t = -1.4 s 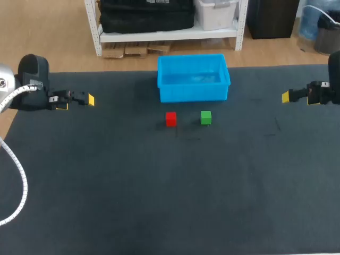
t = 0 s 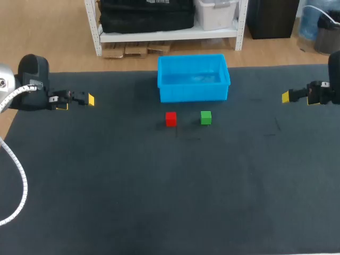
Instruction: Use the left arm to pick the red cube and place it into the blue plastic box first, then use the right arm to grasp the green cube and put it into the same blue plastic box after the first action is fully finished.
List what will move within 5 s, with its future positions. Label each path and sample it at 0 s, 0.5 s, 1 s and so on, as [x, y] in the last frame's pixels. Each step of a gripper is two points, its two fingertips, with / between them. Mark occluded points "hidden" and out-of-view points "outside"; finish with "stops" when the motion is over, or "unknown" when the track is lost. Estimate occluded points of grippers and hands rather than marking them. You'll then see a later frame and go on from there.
robot's left gripper: [67, 106]/[91, 103] [68, 110]/[93, 106] [88, 105]/[115, 101] [107, 106]/[135, 104] [107, 105]/[136, 103] [112, 108]/[141, 104] [130, 101]/[159, 98] [143, 99]/[173, 97] [149, 99]/[179, 98] [152, 106]/[181, 105] [154, 113]/[182, 111]

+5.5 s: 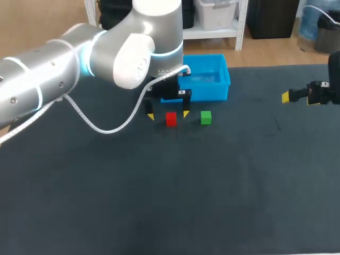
red cube: [171, 119] [171, 119] [170, 119] [169, 114] [166, 103] [162, 89] [157, 75] [157, 67] [160, 63] [170, 61] [176, 67]
robot's left gripper: [153, 117]/[181, 116] [153, 120]/[181, 119] [160, 121]/[174, 120] [163, 118]/[172, 118] [161, 95]/[171, 94] [155, 76]/[165, 76] [150, 69]/[159, 71] [147, 70]/[155, 72] [154, 63]/[161, 66] [166, 60]/[172, 63] [172, 66]/[179, 68]

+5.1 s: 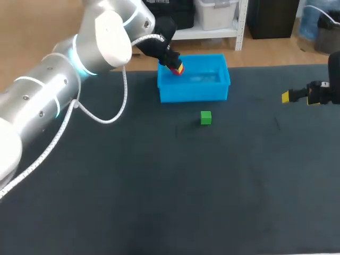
red cube: [177, 69] [174, 72] [173, 81] stops
robot's left gripper: [172, 68]/[179, 70] [169, 73]/[176, 74] [168, 72]/[180, 76] [166, 63]/[185, 71] [152, 53]/[174, 60] [131, 64]/[156, 68] [113, 87]/[138, 92] [99, 92]/[122, 98] [95, 88]/[116, 95] stops
robot's right gripper: [283, 100]/[307, 102] [283, 100]/[307, 102] [283, 100]/[307, 102] [283, 100]/[307, 102] [283, 100]/[307, 102] [283, 100]/[307, 102] [283, 100]/[307, 102] [283, 100]/[307, 102] [283, 100]/[307, 102] [283, 100]/[307, 102] [265, 94]/[290, 94]

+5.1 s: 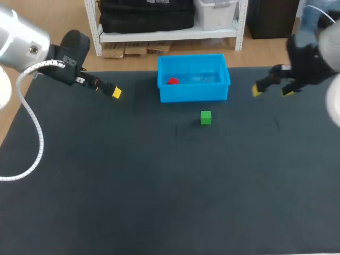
green cube: [206, 118] [206, 118] [206, 118] [206, 118] [206, 118] [206, 118] [206, 118] [206, 118] [206, 118] [207, 113] [209, 91]
robot's right gripper: [256, 94]/[282, 94] [225, 104]/[254, 103] [222, 103]/[251, 101] [217, 104]/[246, 101] [203, 107]/[232, 105] [197, 113]/[225, 111] [197, 117]/[224, 114] [194, 120]/[220, 117] [200, 119]/[213, 118] [202, 117]/[211, 116] [203, 90]/[213, 89]

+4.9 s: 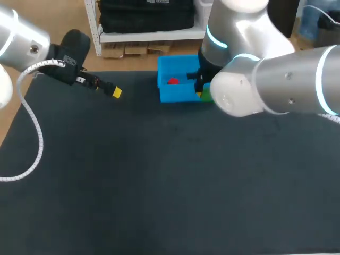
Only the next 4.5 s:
green cube: [207, 95] [217, 76] [214, 73] [213, 74] [211, 70] [205, 65] [201, 64] [201, 70] [202, 72] [203, 83]
robot's right gripper: [201, 95]/[210, 95] [210, 77]/[220, 77] [209, 73]/[218, 73] [207, 74]/[216, 74] [205, 68]/[215, 69] [198, 63]/[207, 63] [195, 62]/[204, 63] [196, 69]/[204, 70] [197, 73]/[205, 73] [194, 73]/[209, 74]

